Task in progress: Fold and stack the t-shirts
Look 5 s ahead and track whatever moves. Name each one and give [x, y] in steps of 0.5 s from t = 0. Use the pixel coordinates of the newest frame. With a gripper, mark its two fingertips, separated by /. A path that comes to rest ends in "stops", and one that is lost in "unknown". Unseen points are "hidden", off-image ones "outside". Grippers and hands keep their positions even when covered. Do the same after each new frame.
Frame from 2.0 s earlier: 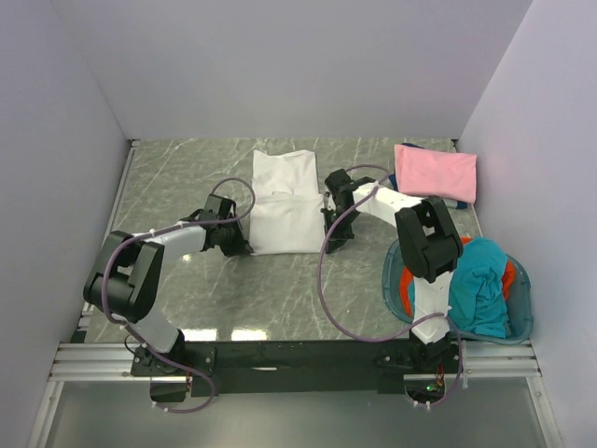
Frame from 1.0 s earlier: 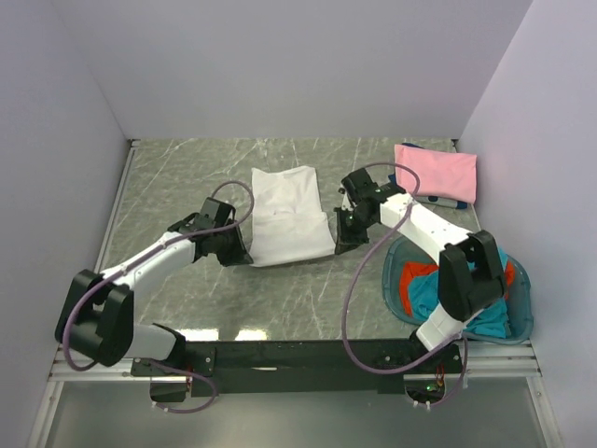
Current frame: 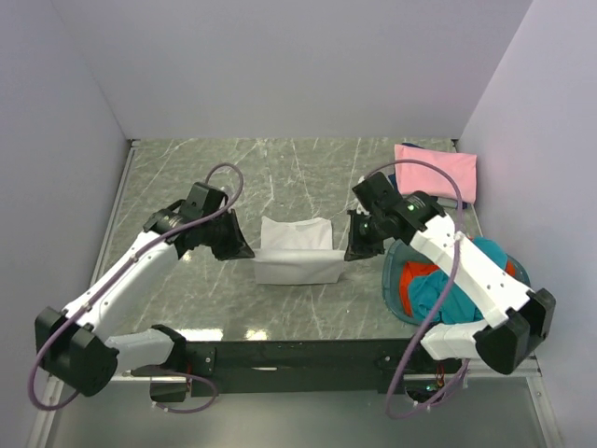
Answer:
white t-shirt: [298, 253] [298, 251] [298, 241] [297, 235] [297, 235] [297, 235] [296, 235] [296, 236] [297, 235] [309, 225] [343, 208]
robot's left gripper: [252, 254]/[252, 254] [254, 237]/[254, 237] [258, 214]/[258, 214] [251, 206]/[268, 194] [249, 219]/[263, 211] [253, 234]/[261, 228] [257, 237]/[260, 235] [260, 240]/[262, 239] [262, 241]/[271, 235] [256, 240]/[272, 231] [251, 230]/[269, 222]
robot's right gripper: [347, 257]/[347, 257] [341, 235]/[341, 235] [336, 211]/[336, 211] [322, 205]/[343, 209] [326, 218]/[349, 224] [324, 241]/[343, 249] [318, 241]/[335, 250] [313, 245]/[323, 249] [315, 246]/[315, 246] [328, 233]/[328, 233] [365, 211]/[366, 211]

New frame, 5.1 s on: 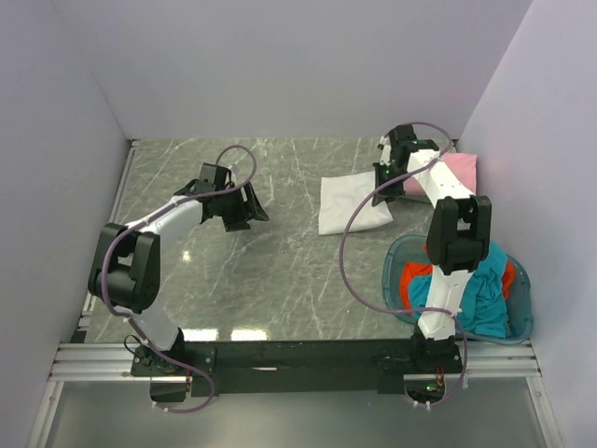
white t-shirt: [354, 203] [378, 186] [402, 169] [408, 161] [411, 157] [417, 153] [420, 143] [417, 135] [414, 131] [410, 138] [417, 157]
robot's left gripper: [250, 227]/[268, 219] [247, 234]/[264, 226] [246, 237]/[264, 228] [246, 240]/[263, 231] [247, 242]/[264, 233] [248, 243]/[266, 234] [251, 243]/[269, 235] stops
robot's right gripper: [375, 205]/[376, 205] [400, 180]/[400, 180] [420, 165]/[420, 165] [424, 155]/[424, 155] [439, 148]/[439, 148] [438, 147]/[439, 147] [437, 130]/[438, 130] [429, 134]/[429, 134] [424, 107]/[424, 107] [422, 128]/[422, 128] [437, 159]/[438, 159]

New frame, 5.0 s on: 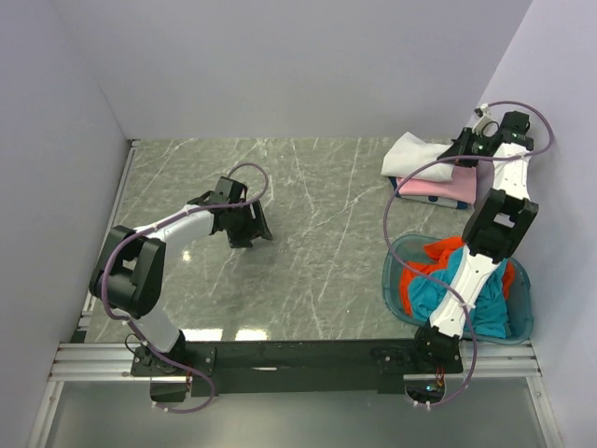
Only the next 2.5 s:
white t-shirt: [418, 159] [426, 162] [432, 167] stops
robot's left gripper: [252, 245]/[272, 238] [255, 246]/[274, 240] [256, 245]/[275, 239] [256, 242]/[276, 236] [249, 222]/[270, 216] [235, 213]/[257, 206]
robot's right gripper: [438, 160]/[438, 160] [451, 163]/[451, 163] [458, 168]/[458, 168] [449, 169]/[474, 174] [424, 160]/[453, 163] [389, 205]/[415, 213]

